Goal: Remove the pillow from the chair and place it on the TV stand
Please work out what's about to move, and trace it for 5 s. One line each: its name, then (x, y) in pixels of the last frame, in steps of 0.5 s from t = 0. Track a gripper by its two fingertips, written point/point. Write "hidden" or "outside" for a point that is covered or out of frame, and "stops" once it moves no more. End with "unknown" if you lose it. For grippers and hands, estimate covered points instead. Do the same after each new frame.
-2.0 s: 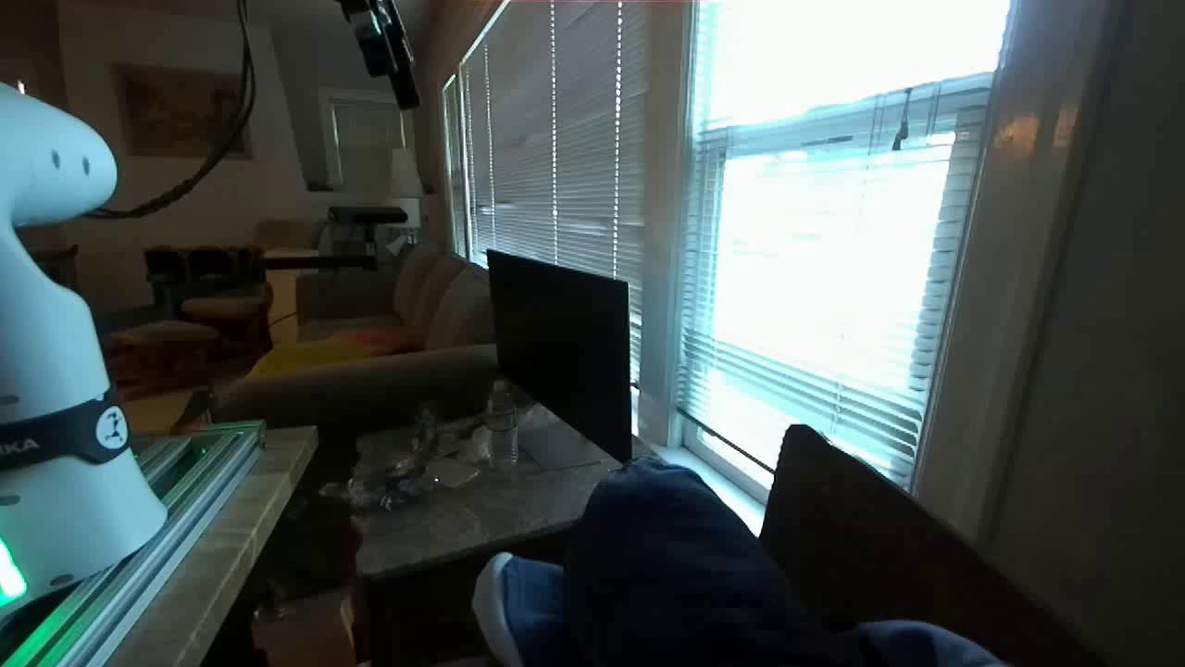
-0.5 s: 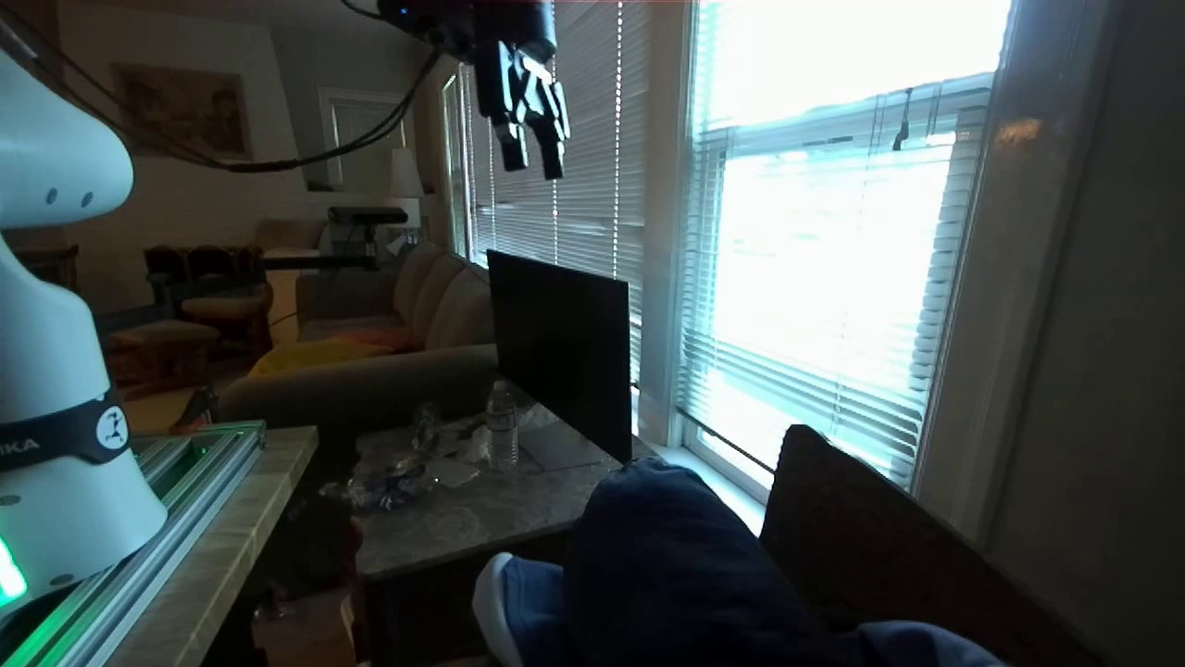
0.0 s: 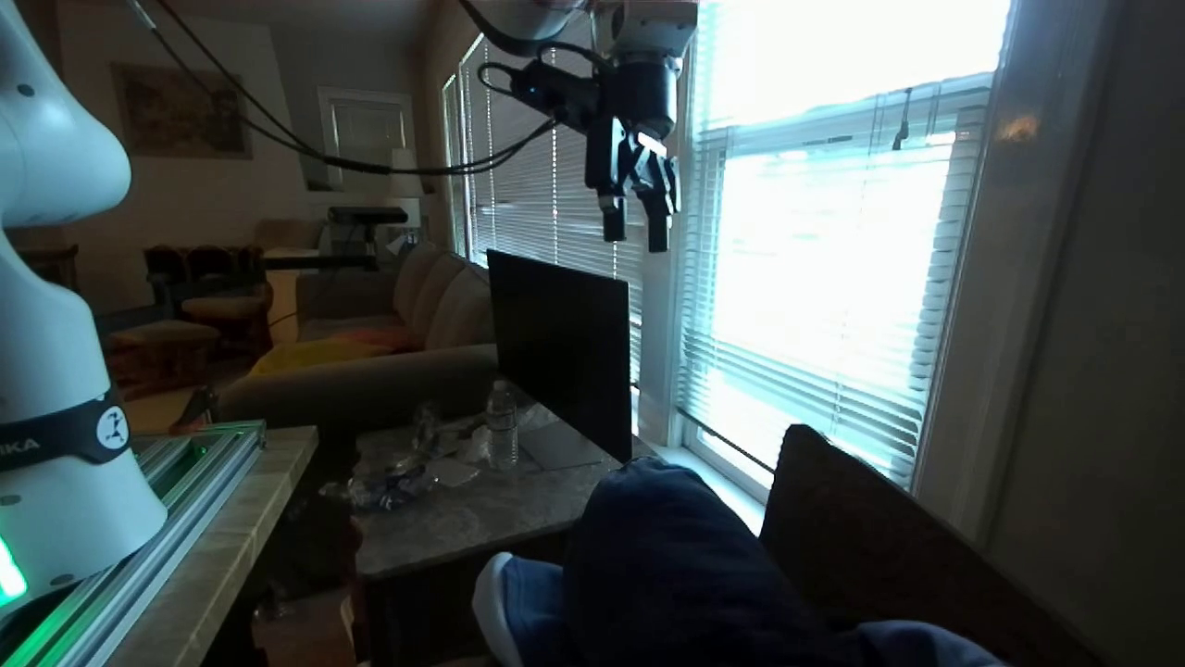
dark blue bolster pillow: (691, 602) (691, 602) (691, 602) (691, 602) (691, 602) (691, 602) (691, 603) (691, 604) (687, 605) (684, 601) (687, 578)
gripper: (615, 241)/(657, 251) (633, 311)/(671, 328) (635, 351)/(660, 378) (632, 397)/(641, 419) (637, 419)/(632, 436) (660, 438)/(646, 452) (669, 444)/(654, 453) (686, 480)/(666, 479) (679, 506)/(668, 503) (680, 501)/(678, 500) (686, 452)/(684, 452)

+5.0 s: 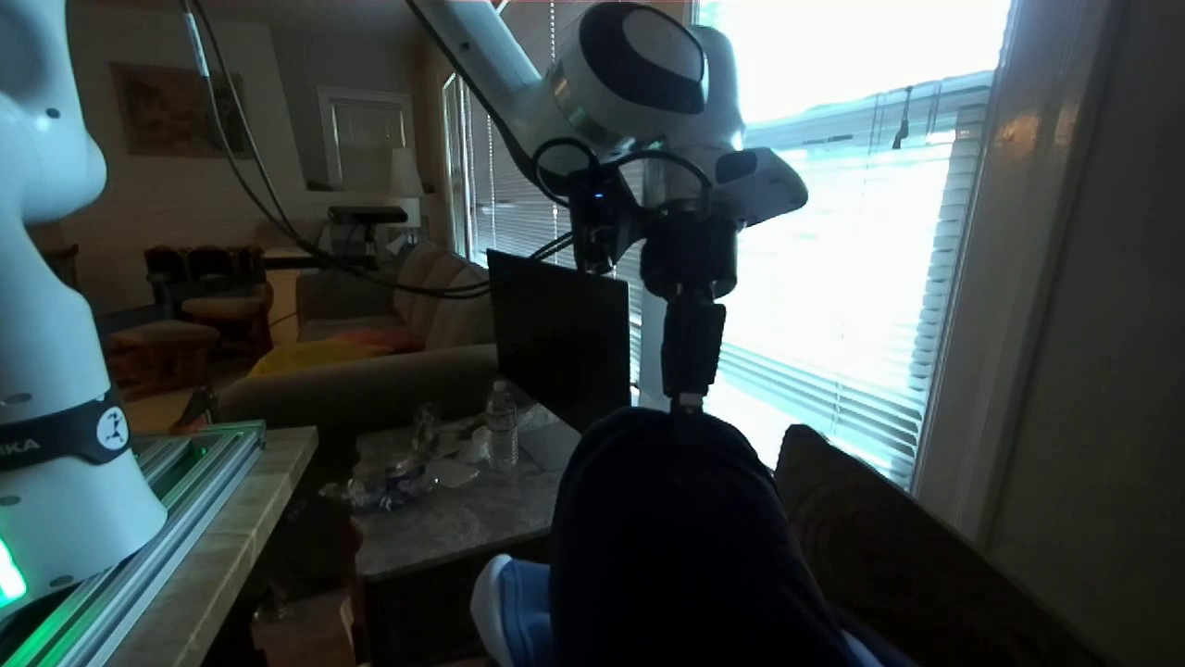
dark blue bolster pillow: (687, 578) (656, 516) (583, 450) (507, 412) (501, 409) (479, 394) (467, 370) (454, 346) (440, 355) (425, 373) (411, 385)
gripper: (686, 452)/(684, 452) (630, 330)/(629, 332) (525, 234)/(525, 237) (475, 211)/(476, 214) (473, 218)/(473, 221) (446, 223)/(446, 224) (436, 210)/(435, 211) (431, 228)/(429, 229) (404, 253)/(402, 253) (392, 272)/(391, 272) (384, 282)/(384, 282)

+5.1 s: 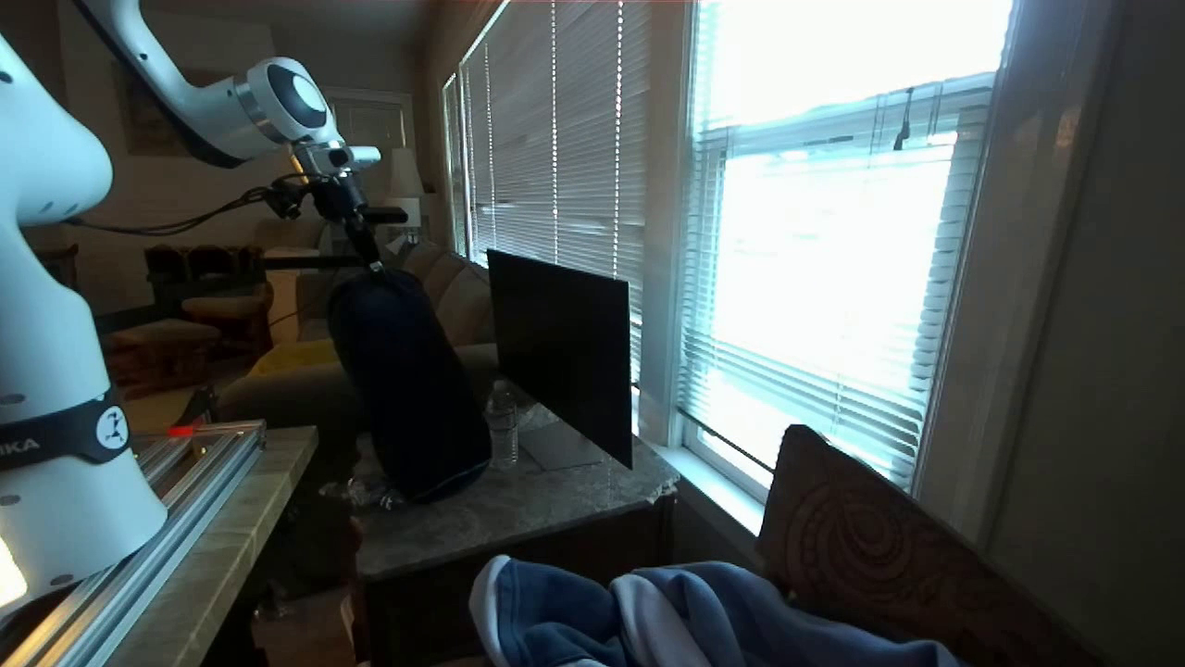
dark blue bolster pillow: (409, 385) (415, 388) (426, 397) (435, 412) (440, 418) (435, 422) (428, 422) (431, 426) (435, 430) (436, 433) (441, 444)
gripper: (384, 282)/(383, 282) (385, 285)/(385, 285) (400, 291)/(400, 291) (405, 310)/(405, 310) (414, 322)/(414, 321) (401, 333)/(401, 332) (394, 337)/(394, 336) (399, 340)/(399, 338) (404, 345)/(404, 344) (406, 345)/(406, 344) (411, 363)/(412, 362)

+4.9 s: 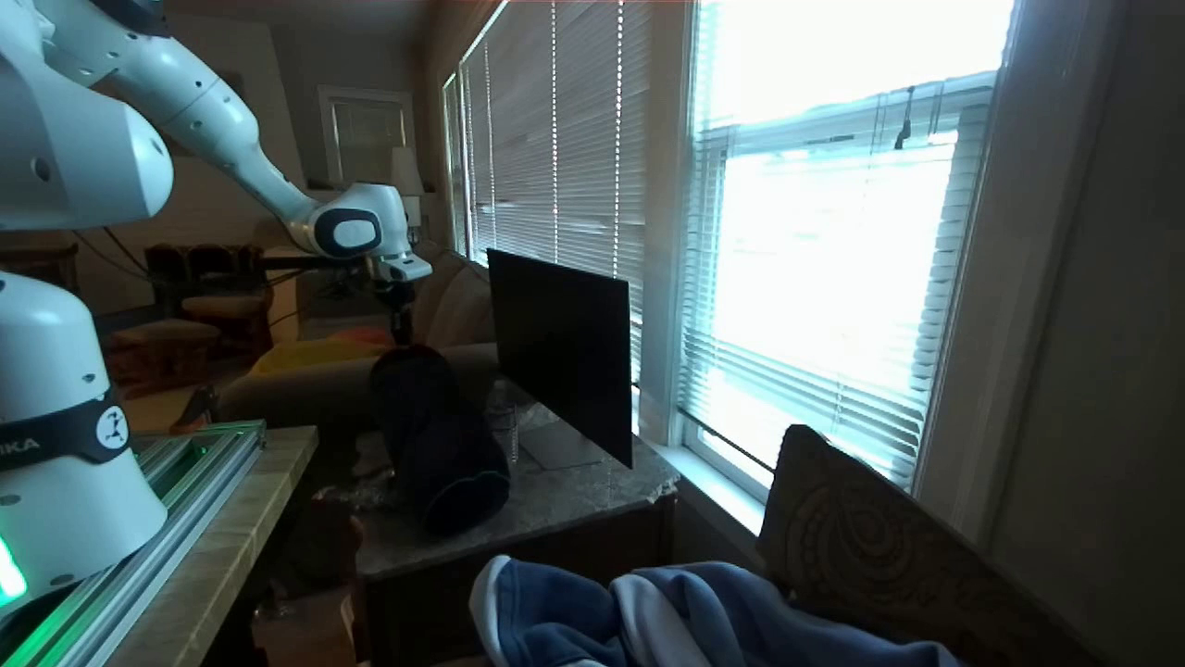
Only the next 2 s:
dark blue bolster pillow: (439, 439) (448, 456) stops
gripper: (409, 357)/(409, 355) (420, 378)/(421, 375) (418, 370)/(422, 363) (412, 350)/(419, 347) (431, 349)/(432, 348)

